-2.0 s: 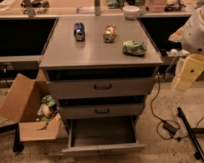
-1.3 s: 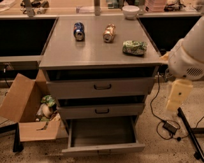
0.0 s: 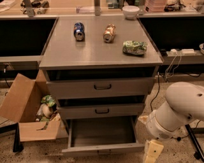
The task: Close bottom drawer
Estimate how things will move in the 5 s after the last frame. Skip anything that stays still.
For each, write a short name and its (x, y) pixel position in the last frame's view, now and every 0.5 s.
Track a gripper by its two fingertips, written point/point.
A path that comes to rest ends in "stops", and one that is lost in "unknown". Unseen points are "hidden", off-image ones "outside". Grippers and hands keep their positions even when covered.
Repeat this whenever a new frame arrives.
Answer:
robot gripper: (138, 118)/(146, 162) (136, 121)/(144, 162) (132, 128)/(142, 162) (127, 136)/(139, 162) (124, 142)/(135, 162) (124, 144)/(135, 162) (124, 145)/(134, 162) (123, 146)/(133, 162) (123, 153)/(128, 162) (123, 158)/(124, 162) (123, 158)/(124, 160)

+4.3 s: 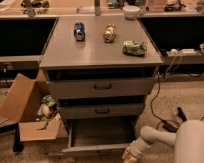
grey drawer with black handle: (103, 135) (103, 135) (103, 135) (103, 134) (103, 134) (103, 134) (103, 132) (102, 128) (102, 126) (102, 125) (102, 124)
robot gripper: (123, 158)/(124, 162) (123, 158)/(124, 161) (122, 157)/(123, 159) (122, 156)/(123, 158) (122, 156)/(123, 159) (122, 154)/(125, 160) (121, 147)/(130, 162) (119, 142)/(127, 160) (117, 141)/(120, 149) (117, 141)/(118, 144) (117, 140)/(118, 142)

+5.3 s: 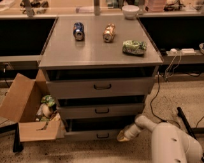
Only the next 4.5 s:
grey drawer with black handle: (102, 123) (102, 123) (102, 123) (102, 121) (102, 119) stops
robot gripper: (117, 139)/(119, 141) (117, 139)/(119, 141) (117, 138)/(118, 142) (117, 134)/(122, 147) (117, 129)/(125, 151) (118, 128)/(125, 149) (118, 128)/(125, 147) (119, 128)/(122, 142) (122, 129)/(127, 138) (127, 127)/(127, 137)

